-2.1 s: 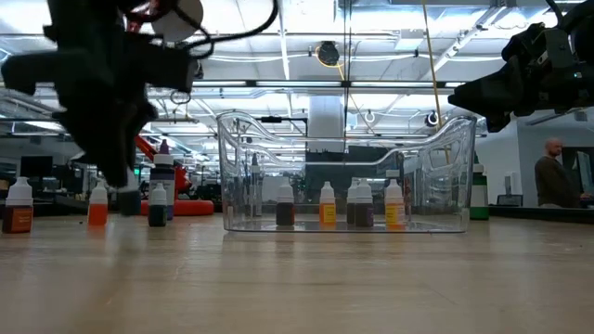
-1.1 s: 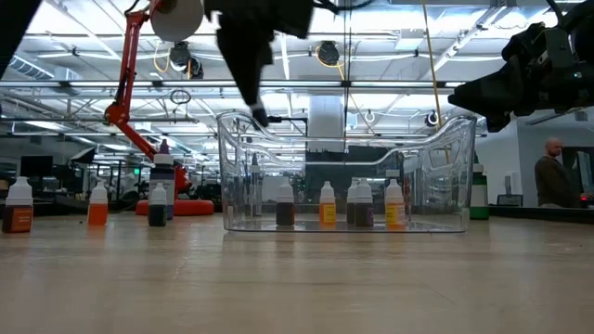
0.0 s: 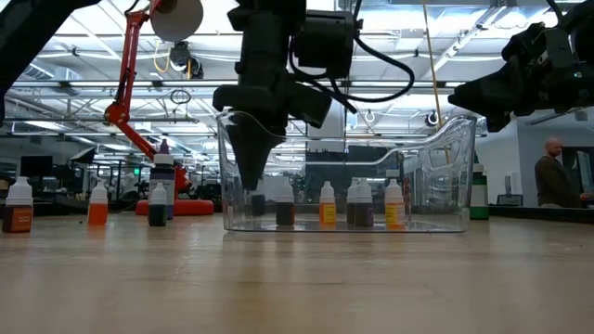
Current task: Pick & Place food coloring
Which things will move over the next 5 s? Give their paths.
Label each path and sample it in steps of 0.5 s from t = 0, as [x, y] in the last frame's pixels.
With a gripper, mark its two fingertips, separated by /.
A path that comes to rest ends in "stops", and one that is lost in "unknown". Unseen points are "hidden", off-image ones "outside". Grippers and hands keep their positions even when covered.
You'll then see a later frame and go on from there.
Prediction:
robot's left gripper: [250, 191]/[248, 191] [250, 195]/[249, 194] [251, 195]/[247, 193] [270, 148]/[270, 145] outside [22, 67]/outside outside outside outside outside outside

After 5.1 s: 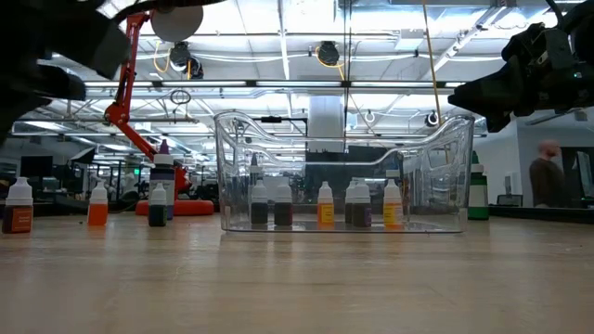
red-orange food coloring bottle: hidden [208, 44] [264, 71] [301, 121] [297, 170] [289, 193] [288, 203] stops
robot's left gripper: outside [207, 37]/[203, 32] [282, 58]/[281, 55] [306, 120]/[305, 118] [295, 158]/[294, 158] [284, 198]/[283, 198] [286, 200]/[283, 200] [289, 155]/[287, 148] [225, 114]/[218, 101] [163, 178]/[159, 176] [162, 200]/[159, 200]

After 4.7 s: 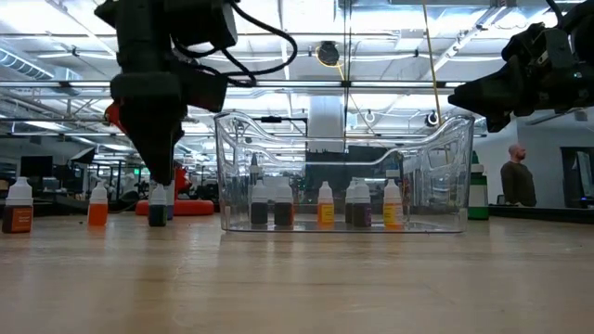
robot's left gripper: [168, 189]/[165, 187] [164, 199]/[163, 201] [165, 199]/[163, 201] [171, 198]/[170, 199] [169, 198]/[169, 199] [164, 214]/[162, 218] [165, 210]/[162, 213] stops

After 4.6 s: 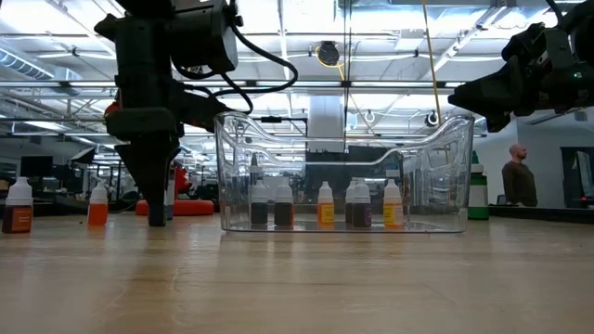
dark green food coloring bottle: [158, 205] [158, 205] [158, 205] [165, 190] [204, 104] [263, 99] [304, 133] [332, 161] [331, 186] [322, 201] [321, 203]
robot's left gripper: [163, 207]/[160, 212] [162, 208]/[160, 211] [163, 209]/[162, 210] [165, 201]/[165, 201] [199, 107]/[198, 106] [262, 94]/[262, 91] [305, 135]/[304, 133] [334, 165]/[333, 164] [332, 190]/[332, 190] [318, 210]/[318, 211] [323, 208]/[324, 211]

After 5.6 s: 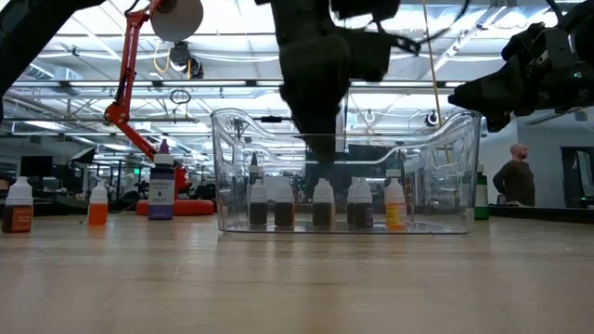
orange food coloring bottle: [98, 204] [98, 204] [98, 204] [98, 204] [98, 204] [100, 204] [100, 204] [100, 204] [106, 204] [163, 127] [259, 57]
robot's left gripper: [328, 166]/[330, 163] [231, 89]/[224, 80] [117, 140]/[121, 139] [90, 180]/[107, 184] [101, 182]/[118, 186] [98, 203]/[116, 205] [97, 203]/[114, 205] [96, 203]/[111, 206] [107, 203]/[111, 203] [153, 141]/[157, 140] [262, 58]/[265, 55]

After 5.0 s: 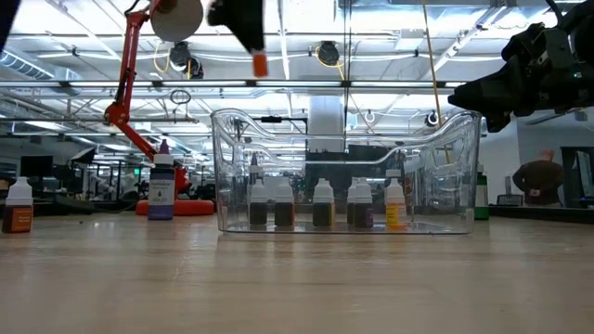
orange food coloring bottle: [259, 57] [295, 141] [302, 180] [308, 200] stops
robot's left gripper: [262, 58]/[265, 55] [295, 139]/[297, 139] [305, 181]/[307, 182] [310, 197]/[313, 197] [309, 197]/[317, 196] [296, 147]/[306, 142] [188, 93]/[186, 85] [67, 141]/[83, 142] [40, 165]/[62, 168] [16, 196]/[39, 199] [1, 196]/[24, 199]

